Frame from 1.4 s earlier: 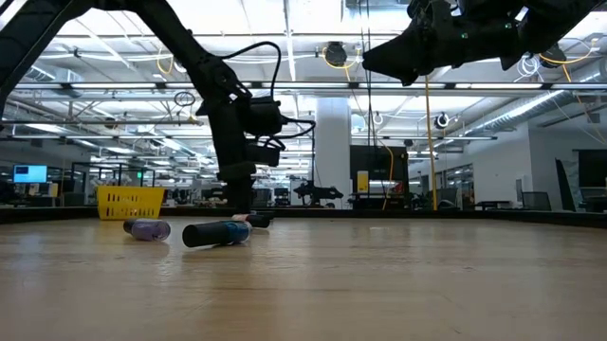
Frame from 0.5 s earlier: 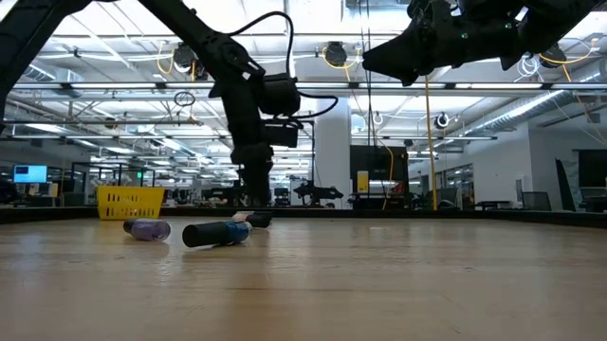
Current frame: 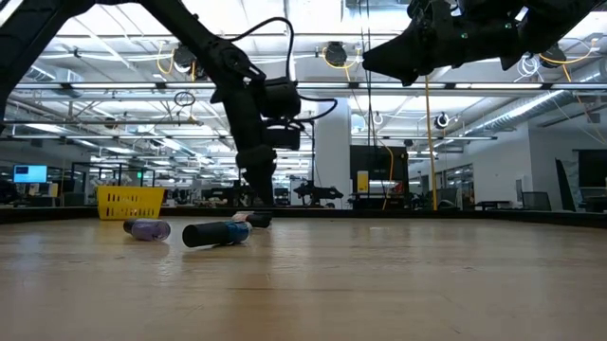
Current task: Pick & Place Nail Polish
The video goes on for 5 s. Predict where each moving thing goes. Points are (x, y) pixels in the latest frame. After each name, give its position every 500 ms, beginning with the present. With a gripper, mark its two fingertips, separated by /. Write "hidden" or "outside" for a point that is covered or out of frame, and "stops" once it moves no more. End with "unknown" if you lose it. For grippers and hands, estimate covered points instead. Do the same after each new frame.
grey nail polish bottle: (260, 217) (260, 217) (260, 217) (252, 197) (239, 164) (226, 131) (183, 137) (145, 154) (130, 171) (128, 180) hidden
robot's left gripper: (271, 208)/(271, 210) (260, 223)/(260, 225) (263, 226)/(263, 227) (266, 221)/(266, 221) (277, 151)/(278, 151) (249, 118)/(249, 118) (199, 135)/(201, 134) (147, 148)/(151, 148) (136, 167)/(140, 167) (131, 176)/(136, 176) (126, 176)/(142, 177)

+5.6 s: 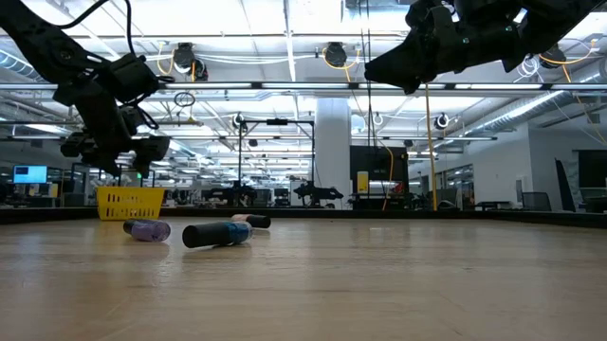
purple nail polish bottle: (147, 229) (147, 229) (147, 229) (147, 229) (147, 229) (160, 228) (173, 228) (182, 227) (186, 227) stops
robot's left gripper: (120, 176)/(147, 177) (176, 174)/(190, 167) (205, 125)/(186, 111) (167, 167)/(137, 160) (151, 229)/(119, 231) (152, 242)/(121, 245) (141, 243)/(135, 243) (164, 234)/(151, 233) (183, 226)/(171, 225) (185, 220)/(172, 220) (218, 197)/(212, 188)

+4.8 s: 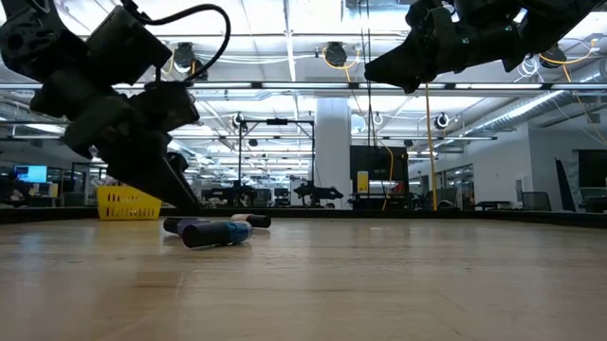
purple nail polish bottle: (188, 227) (188, 227) (188, 227) (189, 223) (190, 218) (214, 154) (207, 142) (174, 154) hidden hidden hidden
robot's left gripper: (200, 211)/(192, 206) (204, 201)/(177, 200) (200, 243)/(167, 248) (192, 253)/(165, 258) (199, 244)/(189, 247) (244, 146)/(244, 147) (223, 140)/(229, 139) (184, 160)/(192, 161) (139, 164)/(148, 165) (119, 180)/(130, 179) (111, 180)/(137, 179)

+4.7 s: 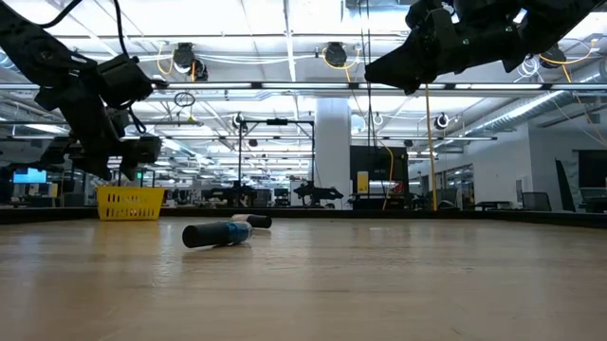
pink nail polish bottle: (251, 221) (251, 221) (251, 221) (251, 221) (251, 221) (250, 221) (252, 202) (261, 156) (254, 125) (249, 114) (249, 113)
robot's left gripper: (113, 180)/(133, 179) (110, 180)/(137, 179) (115, 179)/(142, 177) (116, 179)/(143, 177) (145, 178)/(168, 172) (146, 179)/(169, 173) (180, 170)/(197, 156) (217, 131)/(224, 107) (225, 115)/(230, 87) (252, 121)/(256, 91) (276, 120)/(279, 90)
robot's right gripper: (366, 67)/(364, 74) (344, 78)/(344, 84) (281, 178)/(288, 183) (257, 204)/(266, 208) (259, 218)/(268, 219) (263, 226)/(267, 226) (271, 206)/(272, 204) (283, 164)/(283, 159) (262, 119)/(264, 115) stops

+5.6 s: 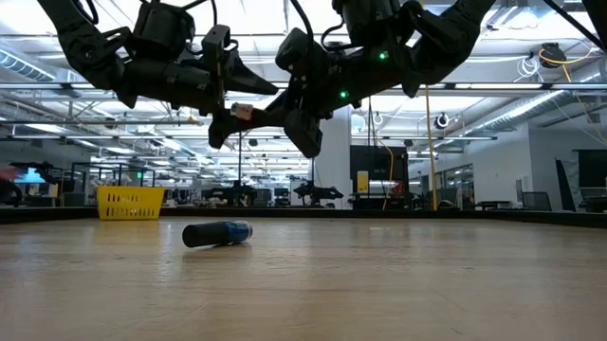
pink nail polish bottle: (250, 113) (251, 113) (252, 113) (213, 132) (156, 160) (133, 174) (131, 179) hidden hidden hidden hidden
robot's left gripper: (276, 120)/(279, 92) (275, 116)/(275, 112) (271, 116)/(272, 112) (246, 130)/(248, 128) (170, 165)/(173, 164) (143, 179)/(148, 178) (140, 180)/(147, 179) (123, 183)/(144, 181) (136, 183)/(161, 177) (180, 171)/(195, 155) (216, 104)/(211, 73)
robot's right gripper: (266, 118)/(267, 114) (266, 119)/(268, 115) (284, 137)/(292, 124) (350, 91)/(358, 88) (365, 88)/(373, 87) stops

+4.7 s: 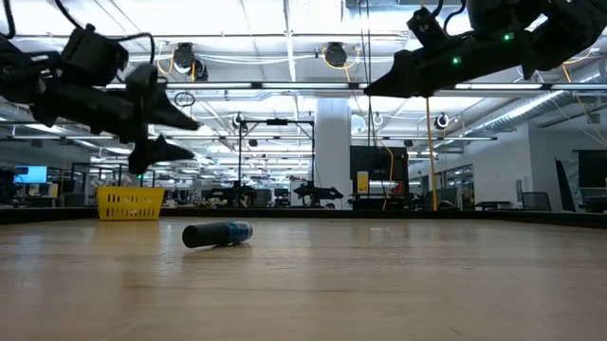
blue nail polish bottle: (217, 234) (217, 234) (217, 234) (217, 234) (215, 234) (215, 234) (223, 233) (235, 233) (244, 232) (256, 233) (267, 233)
robot's left gripper: (197, 155)/(201, 130) (214, 114)/(211, 82) (217, 172)/(232, 158) (187, 244)/(209, 237) (182, 241)/(184, 249) (191, 236)/(181, 247) (224, 184)/(245, 164) (190, 243)/(212, 243) (226, 240)/(222, 247) (234, 237)/(225, 246) (237, 251)/(234, 255)

